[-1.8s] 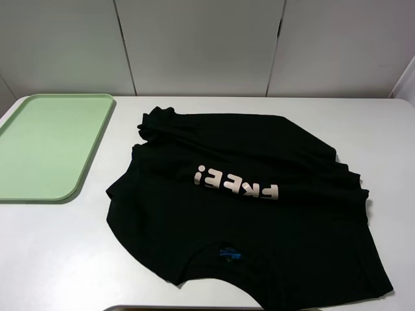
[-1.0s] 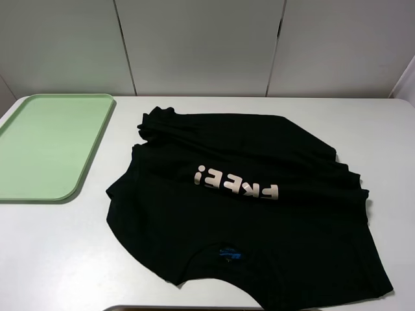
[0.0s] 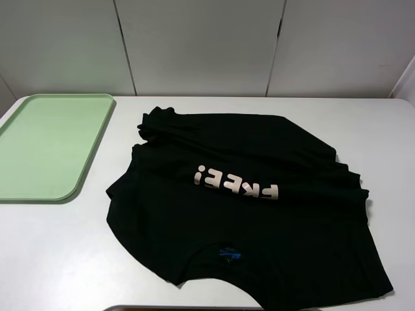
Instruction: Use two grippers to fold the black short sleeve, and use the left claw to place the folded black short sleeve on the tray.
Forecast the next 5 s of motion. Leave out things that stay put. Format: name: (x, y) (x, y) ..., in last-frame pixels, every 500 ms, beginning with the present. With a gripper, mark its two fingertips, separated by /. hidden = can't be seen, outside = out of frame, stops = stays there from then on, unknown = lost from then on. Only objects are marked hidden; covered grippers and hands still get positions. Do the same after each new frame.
left gripper: outside outside (38, 173)/(17, 100) (67, 211)/(70, 147) (88, 199)/(98, 149) (108, 184)/(124, 149) (128, 174)/(148, 150) (139, 183)/(159, 158) (146, 187)/(165, 161) stops
right gripper: outside outside (339, 133)/(332, 121) (355, 179)/(323, 157) (357, 194)/(328, 171) (359, 208)/(334, 184) (359, 219)/(337, 195) (346, 222)/(327, 197) (338, 223)/(321, 197) (336, 223)/(319, 198) (330, 227)/(315, 202)

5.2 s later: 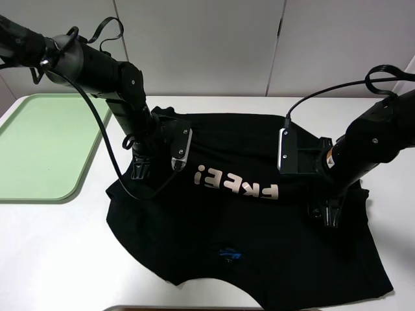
black short-sleeve shirt: (245, 205) (245, 203) (245, 203) (247, 200) (250, 191) (250, 176) (249, 147) (247, 105) (245, 76) (248, 69) (252, 63)
left gripper: (147, 184)/(165, 161) (148, 183)/(160, 169) (149, 181)/(155, 175) (151, 172)/(155, 169) (150, 163)/(154, 160) (134, 138)/(138, 135) (104, 114)/(108, 112) (85, 85)/(90, 83) (77, 60)/(81, 57) outside outside
right gripper: (329, 228)/(313, 203) (326, 230)/(318, 218) (325, 232)/(320, 227) (326, 229)/(322, 226) (333, 208)/(329, 205) (350, 197)/(346, 194) (368, 171)/(362, 168) (382, 111)/(377, 107) (396, 77)/(390, 73) outside outside

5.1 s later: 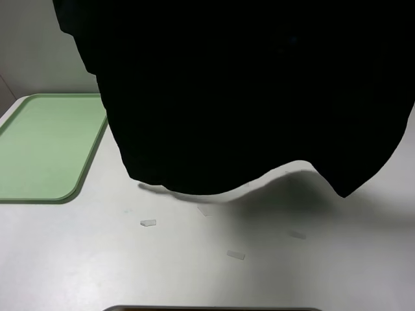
black short-sleeve shirt: (253, 62) (253, 69) (252, 78) (246, 109) (244, 129) (252, 123) (251, 126) (252, 139) (257, 162) (259, 173) (258, 176)
left gripper: outside outside outside outside outside (134, 106)/(138, 104) (147, 120)/(151, 117) (152, 138)/(156, 136) (153, 166)/(157, 163) (151, 172)/(155, 169) (144, 178)/(149, 175)
right gripper: outside outside outside outside outside (373, 70)/(369, 66) (342, 82)/(339, 78) (343, 101)/(339, 97) (353, 130)/(348, 127) (358, 142)/(354, 138) (366, 152)/(361, 149)

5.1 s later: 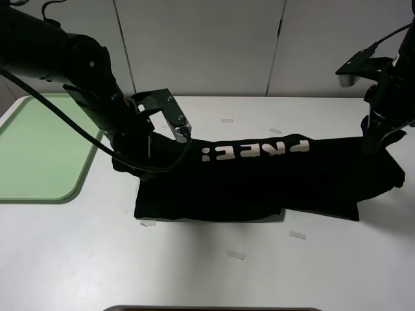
black short-sleeve shirt: (258, 177) (261, 181) (265, 185) stops
left gripper: (143, 179)/(147, 177) (140, 186)/(147, 182) (137, 192)/(146, 188) (130, 190)/(141, 184) (109, 155)/(119, 147) (63, 136)/(72, 122) (2, 142)/(10, 122) outside outside outside outside
right gripper: (368, 155)/(363, 152) (378, 154)/(371, 149) (389, 153)/(380, 147) (395, 151)/(384, 143) (384, 139)/(374, 130) (374, 130)/(365, 120) (369, 126)/(361, 117) (368, 126)/(360, 116) (367, 126)/(359, 116) (364, 123)/(357, 113) (360, 117)/(353, 106)

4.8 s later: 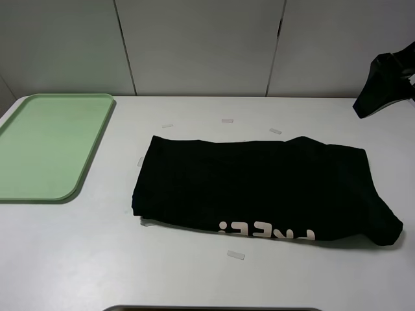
black short-sleeve shirt: (265, 188) (265, 188) (265, 188) (265, 188) (265, 188) (265, 188) (265, 188) (270, 187) (275, 187) (280, 186) (286, 186)
right gripper: (361, 118)/(353, 108) (358, 115)/(352, 104) (360, 115)/(354, 104) (360, 128)/(379, 120) (359, 149)/(411, 146) (367, 161)/(406, 170) (369, 178)/(403, 189) (373, 175)/(404, 186) (377, 173)/(405, 183) (380, 171)/(406, 181) (384, 168)/(407, 178)

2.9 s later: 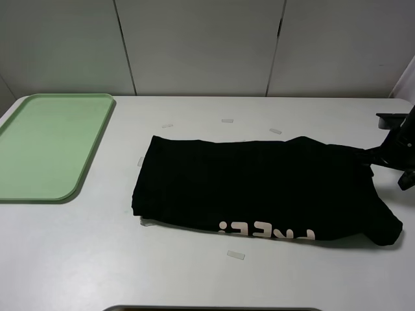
black short-sleeve shirt: (265, 188) (270, 187) (275, 187) (280, 186) (285, 186) (290, 185) (295, 184) (300, 184) (305, 183) (310, 183) (315, 182)
right gripper: (368, 178)/(403, 189) (372, 176)/(404, 187) (376, 173)/(405, 184) (380, 171)/(406, 181) (384, 169)/(407, 178) (387, 166)/(408, 176) (391, 164)/(410, 173) (395, 162)/(411, 170) (399, 159)/(412, 168) (403, 157)/(413, 165) (407, 155)/(414, 162)

